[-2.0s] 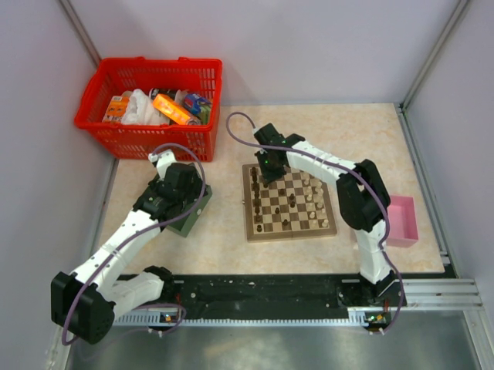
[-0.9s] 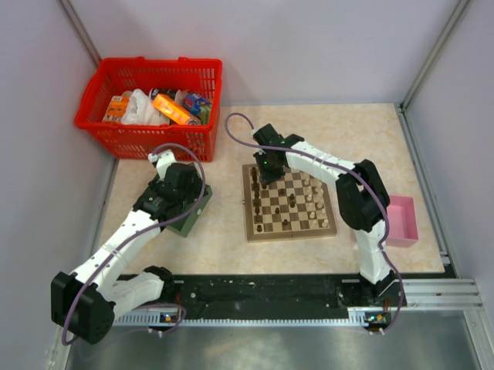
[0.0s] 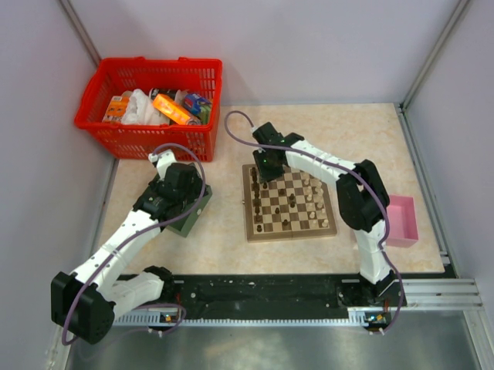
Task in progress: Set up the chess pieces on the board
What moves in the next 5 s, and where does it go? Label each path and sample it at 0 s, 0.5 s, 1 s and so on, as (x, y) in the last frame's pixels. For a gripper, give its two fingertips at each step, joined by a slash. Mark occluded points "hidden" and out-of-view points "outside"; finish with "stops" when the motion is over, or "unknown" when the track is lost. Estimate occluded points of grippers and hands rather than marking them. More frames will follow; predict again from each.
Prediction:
dark chess pawn: (282, 192) (282, 192) (282, 192) (282, 192) (282, 192) (281, 192) (275, 194) (269, 195) (266, 193) stops
robot's right gripper: (261, 182)/(267, 181) (268, 176)/(274, 175) (279, 186)/(285, 185) (279, 188)/(285, 187) (279, 188)/(284, 187) (279, 189)/(283, 188) (280, 190)/(282, 189) (267, 194)/(270, 193) (264, 192)/(267, 191) stops

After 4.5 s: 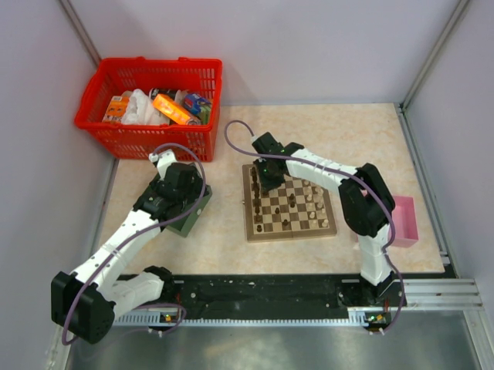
dark chess pawn: (292, 197) (292, 197) (292, 197) (292, 197) (292, 197) (292, 197) (288, 196) (280, 196) (275, 198) (269, 200) (266, 201)
robot's right gripper: (263, 190)/(266, 190) (262, 190)/(266, 189) (263, 189)/(269, 187) (281, 185)/(288, 184) (289, 191)/(296, 190) (289, 193)/(295, 192) (290, 194)/(293, 194) (272, 196)/(274, 195) (266, 199)/(269, 199) stops

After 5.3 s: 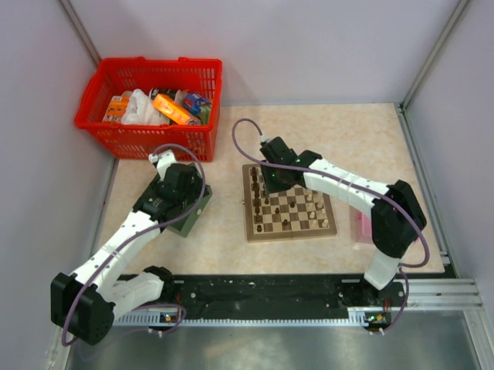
dark chess pawn: (293, 204) (293, 204) (293, 204) (293, 204) (284, 202) (275, 202) (273, 200) (269, 205) (267, 209) stops
robot's right gripper: (267, 191)/(273, 189) (289, 199)/(296, 198) (289, 201)/(295, 201) (292, 203)/(295, 203) (285, 199)/(288, 199) (274, 199)/(277, 198) (272, 198)/(275, 197) (268, 203)/(271, 202) (265, 206)/(268, 206) stops

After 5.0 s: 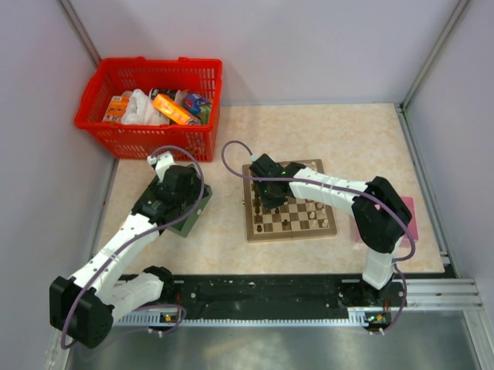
robot's left gripper: (176, 199)/(201, 187) (176, 199)/(201, 187) (175, 199)/(200, 187) (174, 200)/(198, 187) (167, 206)/(192, 193) (169, 213)/(192, 199) stops
robot's right gripper: (265, 208)/(268, 207) (265, 208)/(269, 207) (264, 203)/(271, 201) (274, 194)/(301, 189) (289, 192)/(317, 192) (283, 199)/(299, 198) (277, 208)/(288, 206) (275, 207)/(284, 205) (277, 209)/(282, 208) (275, 210)/(277, 209) (270, 213)/(272, 212)

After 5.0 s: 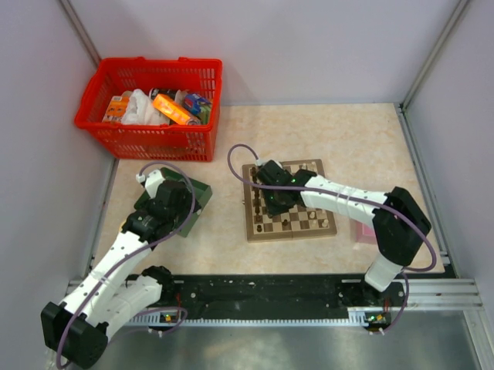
robot's left gripper: (170, 215)/(193, 201) (169, 216)/(193, 202) (169, 216)/(193, 202) (169, 216)/(193, 202) (167, 217)/(187, 199) (171, 217)/(190, 197) (156, 212)/(180, 196) (153, 208)/(179, 194) (155, 208)/(182, 196) (161, 211)/(187, 200) (162, 212)/(189, 201)
robot's right gripper: (270, 213)/(272, 213) (268, 215)/(270, 215) (268, 216)/(270, 216) (264, 216)/(270, 215) (269, 209)/(285, 203) (276, 209)/(294, 204) (277, 203)/(298, 200) (278, 209)/(298, 205) (274, 211)/(287, 210) (281, 220)/(289, 220) (282, 220)/(285, 220)

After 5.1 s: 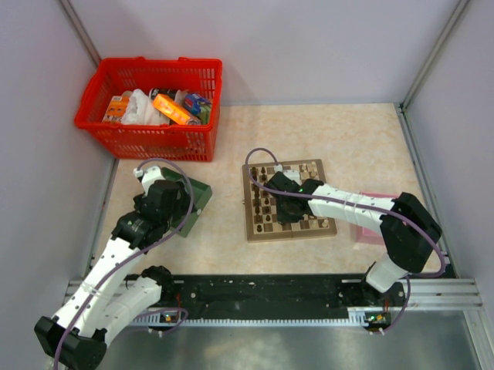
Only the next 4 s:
dark chess pawn: (284, 223) (278, 225) (269, 227) stops
robot's left gripper: (162, 212)/(189, 201) (162, 211)/(189, 200) (160, 211)/(186, 199) (160, 211)/(186, 199) (160, 211)/(186, 199) (161, 212)/(187, 200) (163, 209)/(189, 197) (161, 194)/(186, 181) (144, 194)/(166, 177)
robot's right gripper: (283, 220)/(284, 220) (278, 223)/(280, 222) (270, 226)/(272, 225) (268, 225)/(269, 225) (264, 225)/(272, 224) (288, 192)/(315, 195) (356, 180)/(378, 199) (357, 172)/(380, 188) (370, 174)/(396, 188)

